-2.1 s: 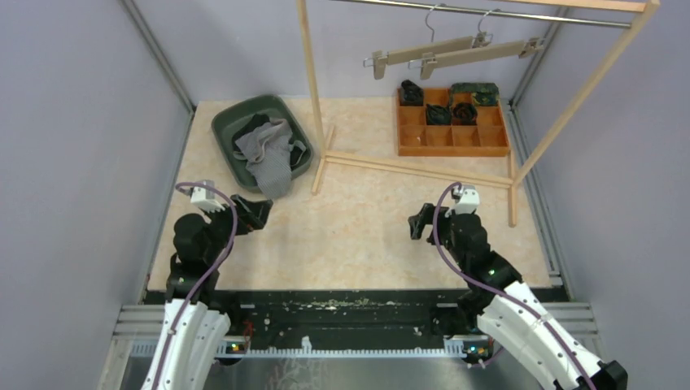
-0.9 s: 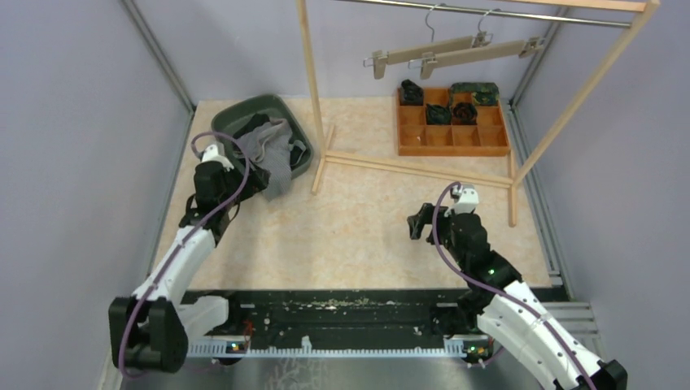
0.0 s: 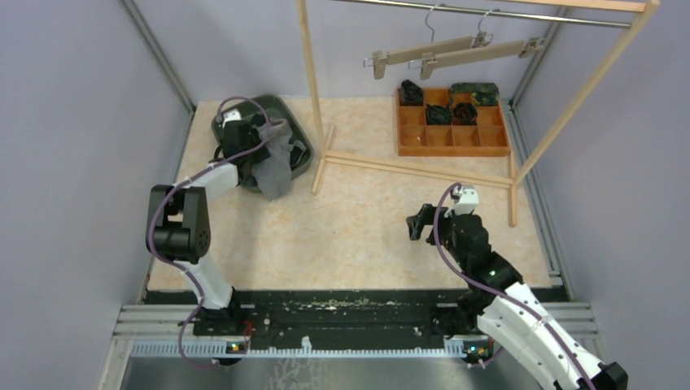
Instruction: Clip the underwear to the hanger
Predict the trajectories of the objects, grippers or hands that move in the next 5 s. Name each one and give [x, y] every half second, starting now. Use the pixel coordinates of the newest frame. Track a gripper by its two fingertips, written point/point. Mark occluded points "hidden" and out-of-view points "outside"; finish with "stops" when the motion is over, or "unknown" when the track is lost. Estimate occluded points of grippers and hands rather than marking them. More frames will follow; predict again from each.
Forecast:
grey striped underwear: [268, 155] [269, 155] [270, 155] [270, 155] [270, 155] [270, 156] [271, 156] [271, 155] [286, 166] [302, 179] [321, 189]
robot's left gripper: [247, 157]/[264, 149] [249, 158]/[263, 152] [251, 160]/[257, 157] [244, 163]/[257, 158] [241, 160]/[257, 154] [247, 164]/[261, 160] [254, 163]/[254, 163] [257, 133]/[257, 133] [284, 133]/[284, 133] [293, 133]/[293, 133] [315, 145]/[315, 145]

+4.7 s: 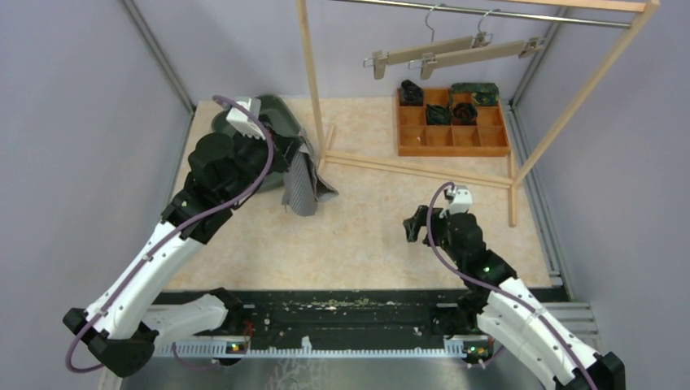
grey striped underwear: [305, 181] [335, 196] [337, 205] [339, 214] [341, 223] [339, 223] [338, 223] [337, 224] [335, 226] stops
robot's left gripper: [303, 138]/[303, 138] [323, 150]/[323, 150] [329, 192]/[329, 192] [328, 194]/[328, 194] [326, 197]/[326, 197] [319, 204]/[319, 204] [315, 215]/[315, 215] [310, 219]/[310, 219] [308, 222]/[308, 222] [293, 224]/[311, 226] [282, 229]/[304, 230]
robot's right gripper: [405, 222]/[432, 221] [391, 222]/[414, 218] [375, 239]/[398, 231] [365, 248]/[386, 238] [365, 251]/[381, 243] [357, 255]/[372, 246] [357, 254]/[372, 244] [354, 252]/[366, 243] [357, 249]/[358, 248] [366, 241]/[367, 240] [383, 229]/[383, 229]

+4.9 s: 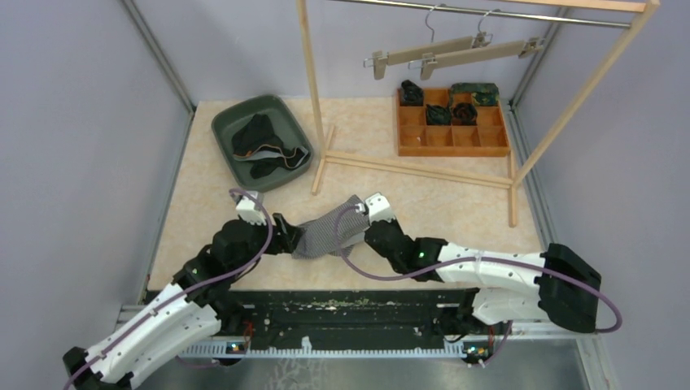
grey striped underwear: [333, 231] [339, 230] [342, 229] [342, 228] [344, 220] [341, 179] [301, 174] [319, 204] [328, 206] [330, 210] [331, 212]
robot's left gripper: [281, 228]/[303, 230] [294, 245]/[315, 247] [307, 253]/[324, 257] [316, 254]/[329, 258] [328, 241]/[328, 241] [321, 208]/[321, 208] [285, 194]/[285, 194] [314, 242]/[314, 242] [334, 245]/[334, 245] [320, 235]/[336, 234] [310, 230]/[328, 230]
robot's right gripper: [382, 229]/[382, 229] [395, 214]/[396, 213] [393, 212]/[394, 211] [390, 210]/[391, 210] [391, 201]/[391, 200] [365, 125]/[366, 125] [327, 123]/[328, 123] [358, 170]/[359, 170] [364, 169]/[364, 169] [368, 172]/[377, 168] [375, 183]/[387, 180]

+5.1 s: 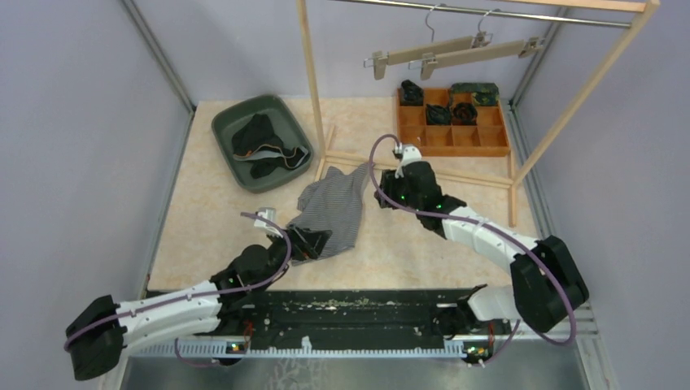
robot's left gripper: [311, 229]/[330, 231] [316, 225]/[341, 225] [311, 225]/[336, 226] [308, 227]/[333, 228] [300, 231]/[326, 229] [288, 236]/[312, 231] [288, 237]/[312, 232] [300, 233]/[327, 231] [326, 223]/[354, 227] [346, 225]/[346, 225] [348, 236]/[351, 236]
robot's right gripper: [375, 194]/[386, 192] [356, 220]/[366, 219] [348, 235]/[357, 234] [350, 234]/[350, 234] [346, 222]/[347, 222] [341, 226]/[344, 224] [314, 221]/[320, 218] [337, 211]/[344, 209] [393, 202]/[402, 201] [409, 206]/[418, 207] [412, 205]/[422, 206]

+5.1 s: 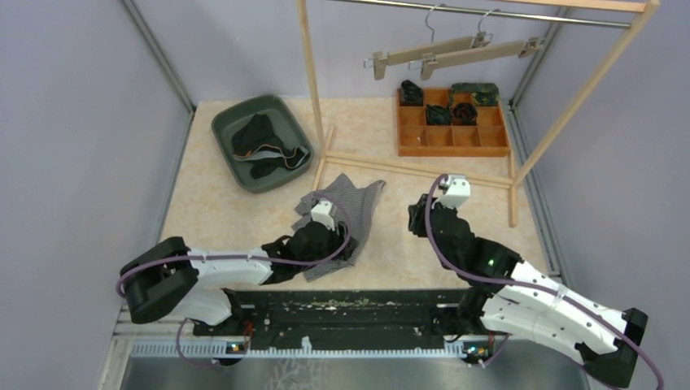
robot's left gripper: [342, 238]/[357, 241] [332, 237]/[353, 241] [354, 239]/[375, 247] [359, 246]/[359, 246] [369, 224]/[369, 224] [346, 240]/[347, 240] [335, 244]/[351, 245] [325, 238]/[344, 241] [317, 228]/[337, 232] [318, 232]/[338, 236] [315, 235]/[335, 239]
robot's right gripper: [411, 206]/[421, 206] [409, 209]/[419, 209] [409, 209]/[419, 210] [414, 208]/[424, 208] [423, 208]/[433, 209] [421, 209]/[431, 210] [418, 210]/[428, 211] [414, 210]/[424, 211] [409, 176]/[423, 176] [412, 62]/[451, 69] [406, 54]/[441, 63]

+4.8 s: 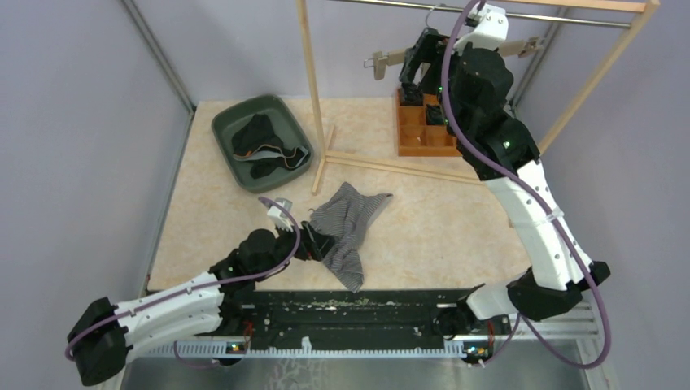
wooden clip hanger: [479, 55] [479, 55] [481, 55] [484, 56] [485, 58] [486, 58] [489, 58] [496, 58] [503, 57] [509, 56] [513, 67]
robot's right gripper: [408, 51]/[445, 58] [404, 56]/[438, 65] [409, 69]/[442, 79] [438, 76]/[472, 90] [459, 83]/[493, 98] [461, 82]/[498, 96] [478, 84]/[509, 95] [500, 87]/[503, 88] [500, 84]/[506, 86] [506, 83]/[512, 85] [525, 91]/[531, 93]

